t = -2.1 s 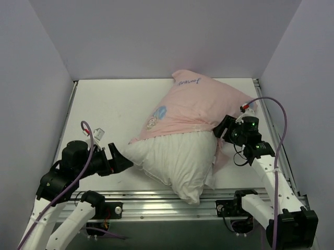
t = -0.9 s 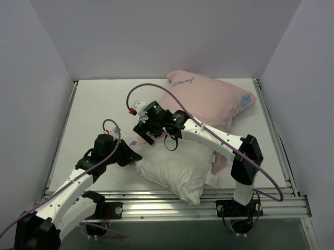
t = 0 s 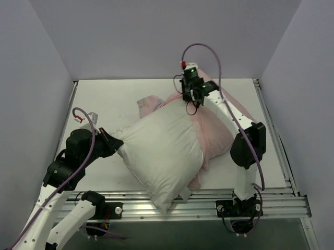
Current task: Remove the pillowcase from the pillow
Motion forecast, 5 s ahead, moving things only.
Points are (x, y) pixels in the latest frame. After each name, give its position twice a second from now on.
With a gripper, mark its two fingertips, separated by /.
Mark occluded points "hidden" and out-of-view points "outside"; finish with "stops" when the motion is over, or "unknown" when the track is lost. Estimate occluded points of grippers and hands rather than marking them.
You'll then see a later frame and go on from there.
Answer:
white pillow: (180, 141) (176, 141) (173, 139) (173, 139) (174, 136) (172, 132) (167, 129) (156, 142) (155, 152) (152, 155) (152, 157)
pink pillowcase: (207, 118) (218, 125) (215, 126) (213, 126) (214, 123) (212, 119) (205, 116) (201, 113) (201, 118) (199, 119) (198, 120)
robot's left gripper: (121, 142)/(121, 142) (115, 144)/(115, 144) (117, 110)/(135, 109) (163, 141)/(179, 154) (172, 142)/(172, 142) (170, 136)/(170, 136) (159, 135)/(159, 135) (140, 140)/(140, 140) (133, 148)/(149, 150) (139, 118)/(155, 120) (152, 127)/(153, 127)
robot's right gripper: (187, 95)/(187, 95) (206, 95)/(206, 95) (206, 95)/(222, 97) (210, 127)/(226, 128) (205, 138)/(218, 138) (183, 151)/(195, 149) (183, 143)/(183, 143) (226, 119)/(226, 119) (231, 99)/(239, 108) (187, 103)/(200, 103) (170, 106)/(184, 101)

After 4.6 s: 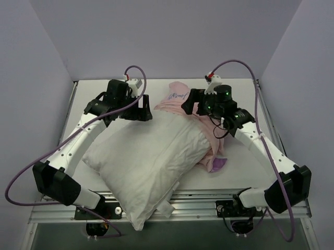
white pillow: (152, 155) (152, 157) (151, 160) (152, 156) (150, 152) (142, 147) (126, 136) (119, 131) (116, 130) stops
pink pillowcase: (199, 119) (198, 120) (203, 122) (210, 127) (221, 131) (229, 128) (233, 113) (242, 100) (237, 107) (222, 121) (222, 121)
robot's left gripper: (136, 116)/(153, 117) (153, 127)/(153, 127) (150, 127)/(151, 127) (147, 124)/(147, 124) (137, 125)/(137, 125) (115, 125)/(115, 125) (105, 110)/(105, 110) (81, 84)/(99, 76) (65, 94)/(87, 88) (48, 128)/(74, 124) (42, 143)/(67, 136)
robot's right gripper: (182, 105)/(196, 104) (169, 105)/(183, 99) (160, 113)/(168, 107) (193, 98)/(193, 98) (223, 96)/(223, 96) (259, 93)/(259, 93) (255, 77)/(255, 77) (279, 25)/(279, 25) (194, 97)/(202, 97) (226, 90)/(248, 93) (277, 127)/(300, 136)

